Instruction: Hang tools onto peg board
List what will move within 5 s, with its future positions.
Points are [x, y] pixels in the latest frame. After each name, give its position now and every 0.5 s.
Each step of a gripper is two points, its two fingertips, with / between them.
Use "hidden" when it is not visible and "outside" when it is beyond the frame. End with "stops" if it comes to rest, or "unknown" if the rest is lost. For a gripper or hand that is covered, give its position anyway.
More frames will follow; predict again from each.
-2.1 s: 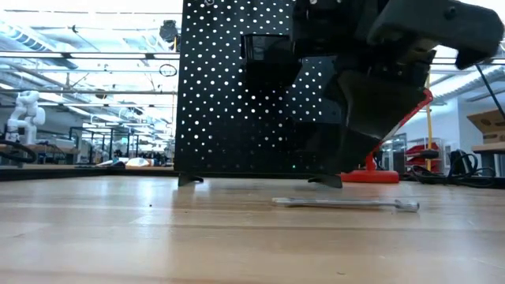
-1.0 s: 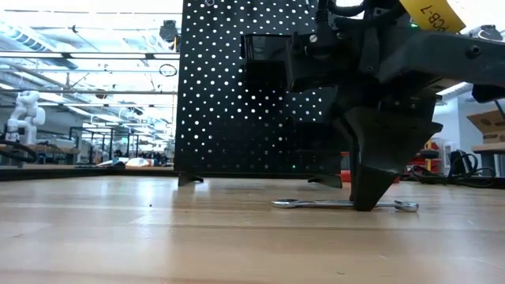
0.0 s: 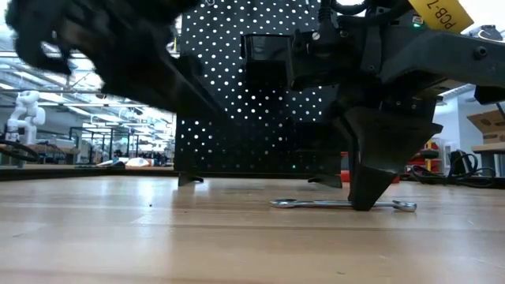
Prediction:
silver combination wrench: [343, 204] [336, 205] [329, 206] [322, 207] [327, 209] [330, 208] [338, 207] [342, 204] [337, 204] [346, 202] [339, 201]
robot's left gripper: [228, 116]/[215, 115] [255, 188]/[248, 198] [262, 194]/[256, 206] [257, 217]/[247, 233] [253, 227]/[253, 228] [256, 226]/[256, 226] [270, 215]/[270, 215] [286, 190]/[286, 190] [295, 173]/[295, 172] [295, 167]/[295, 165] [281, 193]/[276, 195]
robot's right gripper: [362, 217]/[362, 217] [347, 197]/[347, 197] [332, 194]/[332, 194] [324, 189]/[324, 189] [318, 184]/[318, 184] [301, 173]/[298, 172] [337, 187]/[331, 183] [352, 205]/[349, 201] [353, 214]/[353, 214] [358, 193]/[358, 193] [350, 187]/[350, 187]

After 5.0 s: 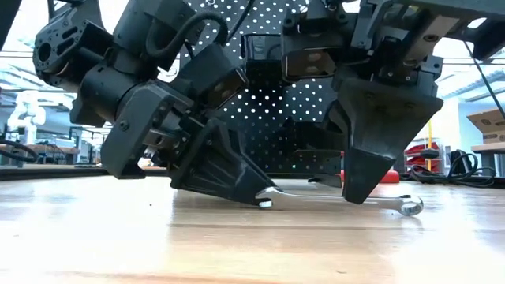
silver combination wrench: [339, 201] [341, 201] [334, 200] [324, 198] [314, 196] [312, 196] [312, 196] [311, 195] [312, 190] [313, 176] [290, 112]
robot's left gripper: [281, 193]/[276, 195] [273, 146]/[260, 140] [259, 171]/[245, 172] [256, 171]/[241, 171] [252, 194]/[242, 199] [257, 201]/[256, 201] [255, 203]/[254, 204] [257, 202]/[256, 203] [260, 199]/[259, 200] [262, 151]/[257, 148] outside
robot's right gripper: [350, 187]/[350, 187] [353, 186]/[353, 186] [346, 184]/[346, 184] [335, 183]/[335, 183] [321, 181]/[321, 181] [316, 179]/[316, 179] [280, 162]/[279, 164] [295, 183]/[294, 183] [306, 206]/[306, 205] [315, 189]/[315, 189] [263, 62]/[263, 62]

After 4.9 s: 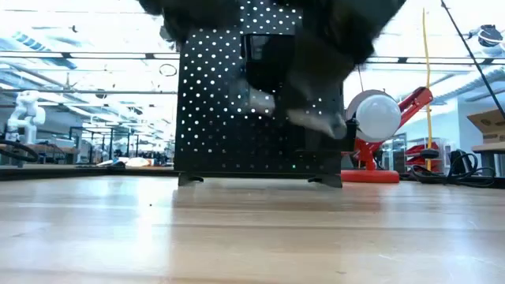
silver combination wrench: [290, 112] hidden hidden hidden hidden hidden hidden [314, 1] [317, 3] stops
robot's left gripper: [239, 16]/outside outside outside stops
robot's right gripper: [271, 100]/[271, 100] outside outside outside outside outside outside outside outside outside outside

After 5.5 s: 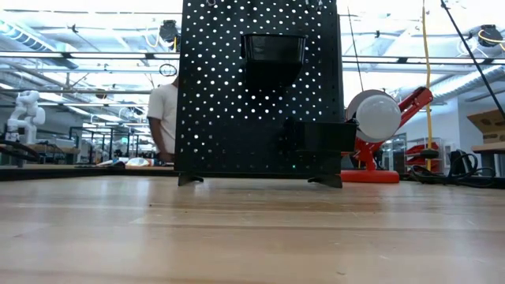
robot's left gripper: outside outside [168, 5]/[168, 5] [161, 34]/[161, 34] [159, 11]/[159, 11] outside outside outside outside outside outside

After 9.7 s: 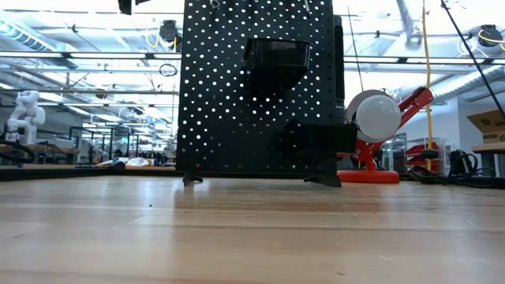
silver combination wrench: [405, 12] [359, 185] [353, 191] stops
robot's left gripper: outside outside outside outside [205, 20]/[205, 20] [219, 24]/[220, 23] [220, 15]/[220, 14] [220, 7]/[220, 6] stops
robot's right gripper: outside [389, 35]/[389, 35] [304, 5]/[305, 5] outside outside outside outside outside outside outside outside

